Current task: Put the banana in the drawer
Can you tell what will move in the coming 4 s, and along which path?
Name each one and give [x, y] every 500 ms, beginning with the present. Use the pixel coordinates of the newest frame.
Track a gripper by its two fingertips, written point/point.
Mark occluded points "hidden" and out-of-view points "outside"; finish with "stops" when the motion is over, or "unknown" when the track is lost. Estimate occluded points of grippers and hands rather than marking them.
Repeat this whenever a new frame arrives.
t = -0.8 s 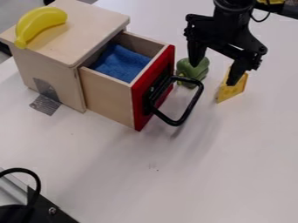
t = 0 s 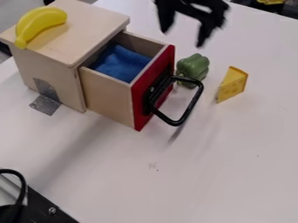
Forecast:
yellow toy banana: [39, 25] [39, 25] [39, 25] [39, 25] [38, 25] [73, 23] [99, 29] [111, 49] [124, 69]
black robot gripper: [164, 34]/[199, 47] [110, 24]/[144, 34] [55, 14]/[90, 20] [13, 9]/[47, 12] [17, 25]/[50, 27] [55, 25]/[82, 29] [83, 31]/[106, 37] [95, 47]/[118, 54] [107, 63]/[130, 71]

